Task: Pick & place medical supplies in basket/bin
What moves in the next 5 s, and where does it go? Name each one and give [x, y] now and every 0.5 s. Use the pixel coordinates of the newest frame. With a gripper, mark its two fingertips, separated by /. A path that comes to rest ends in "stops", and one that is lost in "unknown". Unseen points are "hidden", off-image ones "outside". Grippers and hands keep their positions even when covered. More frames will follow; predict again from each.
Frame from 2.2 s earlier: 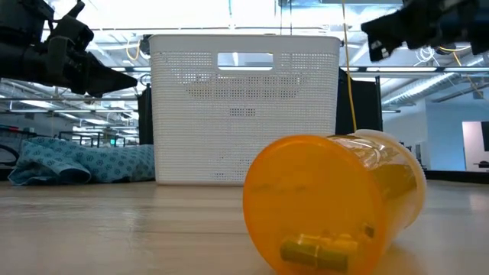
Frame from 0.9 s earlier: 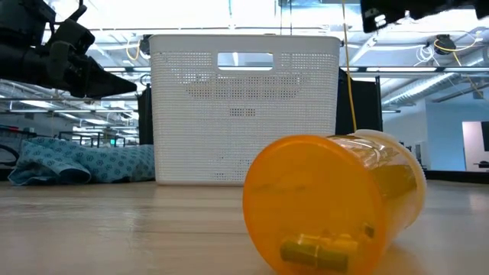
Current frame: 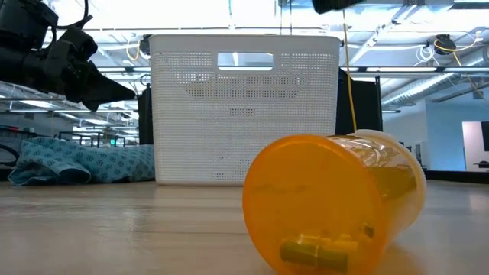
orange pill bottle with white cap: [334, 203] [334, 203] [334, 203] [334, 203] hidden hidden [396, 0] hidden [280, 0] hidden hidden
right gripper: outside [310, 90]/[452, 74] [290, 184]/[439, 193] [295, 213]/[432, 231] outside outside [381, 5]/[403, 9] outside [281, 0]/[292, 6] [274, 38]/[284, 43] [265, 85]/[275, 90]

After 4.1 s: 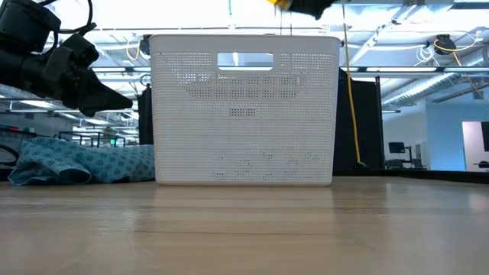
left gripper: [133, 105]/[131, 102] [133, 105]/[131, 102] [133, 105]/[131, 102] [133, 105]/[131, 102] [131, 105]/[130, 102] [130, 105]/[128, 102] [128, 81]/[127, 78] [128, 57]/[126, 54] [128, 58]/[126, 55] [129, 63]/[128, 60] [129, 73]/[127, 70]
right gripper: [281, 0]/[292, 6] [272, 47]/[282, 52] [263, 95]/[273, 99] [254, 142]/[264, 145] outside outside outside [382, 17]/[385, 19] [385, 33]/[388, 35] [381, 45]/[384, 47] [377, 47]/[379, 49]

